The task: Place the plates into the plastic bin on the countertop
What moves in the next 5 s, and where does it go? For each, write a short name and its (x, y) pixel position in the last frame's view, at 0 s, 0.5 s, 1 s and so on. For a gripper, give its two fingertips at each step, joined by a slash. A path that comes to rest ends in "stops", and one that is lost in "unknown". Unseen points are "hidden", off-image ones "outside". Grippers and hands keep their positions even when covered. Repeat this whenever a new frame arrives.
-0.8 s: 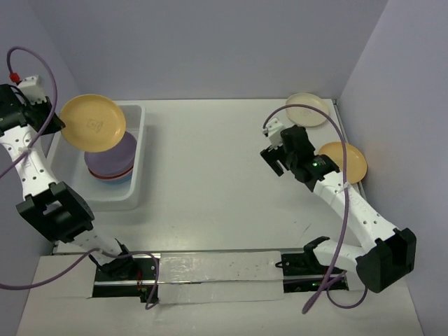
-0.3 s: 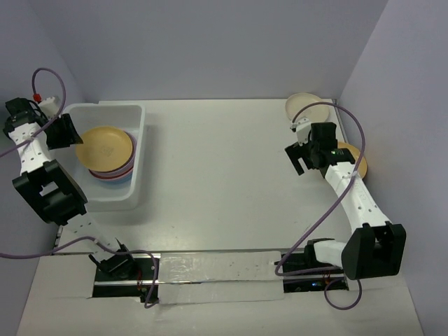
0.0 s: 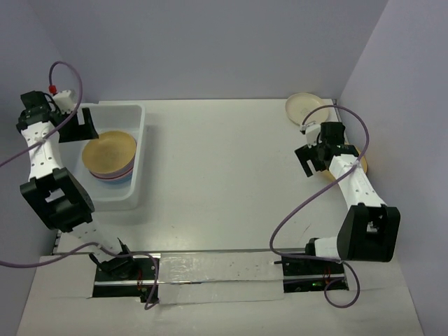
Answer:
yellow plate: (342, 162) (342, 162) (324, 165) (268, 172) (223, 177) (212, 171) (199, 162) (159, 156) (119, 152) (108, 151) (108, 151)
robot's left gripper: (76, 138)/(98, 135) (94, 108)/(121, 112) (95, 110)/(122, 113) (124, 114)/(145, 118) (180, 141)/(197, 151) (193, 158)/(204, 165) (181, 151)/(181, 151) (75, 120)/(75, 120) (76, 145)/(86, 142) (70, 126)/(94, 122) (84, 116)/(108, 115)
robot's right gripper: (309, 171)/(330, 160) (315, 174)/(331, 166) (321, 170)/(322, 170) (257, 180)/(257, 180) (228, 205)/(228, 205) (219, 203)/(219, 203) (222, 208)/(224, 182) (263, 155)/(281, 136) (285, 137)/(304, 124) (287, 129)/(302, 120) (287, 124)/(299, 116)

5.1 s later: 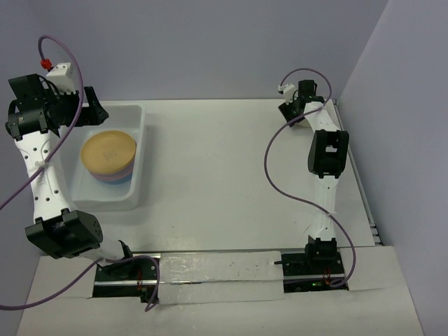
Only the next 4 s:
cream plate: (307, 110) (310, 112) (290, 117) (243, 146) (219, 174) (214, 174) (180, 156) (117, 138) (101, 146)
robot's left gripper: (83, 115)/(108, 114) (81, 112)/(106, 111) (84, 112)/(109, 111) (138, 117)/(157, 123) (183, 158)/(196, 167) (194, 161)/(196, 163) (165, 145)/(165, 145) (63, 134)/(63, 134) (76, 147)/(76, 147)
robot's right gripper: (288, 124)/(299, 117) (294, 119)/(294, 119) (286, 134)/(286, 134) (233, 180)/(233, 180) (224, 204)/(224, 204) (217, 206)/(217, 206) (221, 206)/(219, 181) (259, 155)/(278, 135) (268, 159)/(289, 145)

